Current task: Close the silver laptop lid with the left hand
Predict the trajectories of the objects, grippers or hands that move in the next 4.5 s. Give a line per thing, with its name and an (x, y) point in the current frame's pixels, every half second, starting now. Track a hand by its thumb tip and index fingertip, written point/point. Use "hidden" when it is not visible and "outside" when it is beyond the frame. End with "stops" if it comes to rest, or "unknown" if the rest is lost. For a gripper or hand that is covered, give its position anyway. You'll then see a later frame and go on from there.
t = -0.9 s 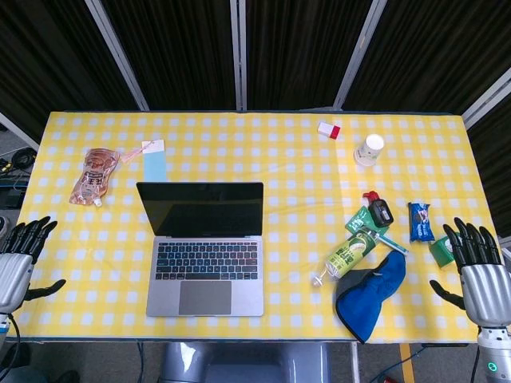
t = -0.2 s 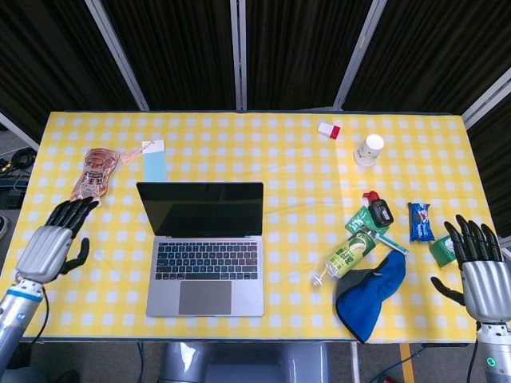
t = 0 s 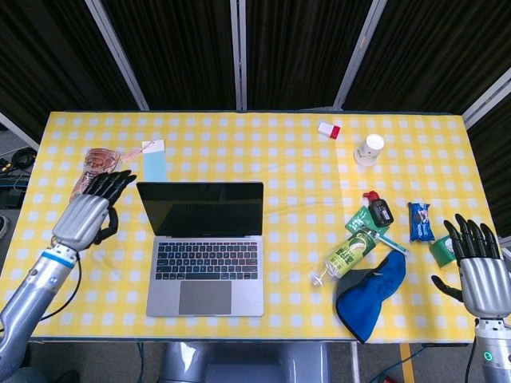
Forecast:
silver laptop: (204, 249) (204, 249) (204, 249) (204, 255) (206, 274) stops
left robot hand: (112, 207)/(136, 176) (170, 186)/(195, 158) (179, 200)/(203, 177) (176, 210)/(198, 194) (179, 238)/(204, 230) (185, 270)/(209, 270) (188, 290)/(209, 293) (192, 302)/(211, 306) (195, 299)/(213, 304) (152, 268)/(165, 227)

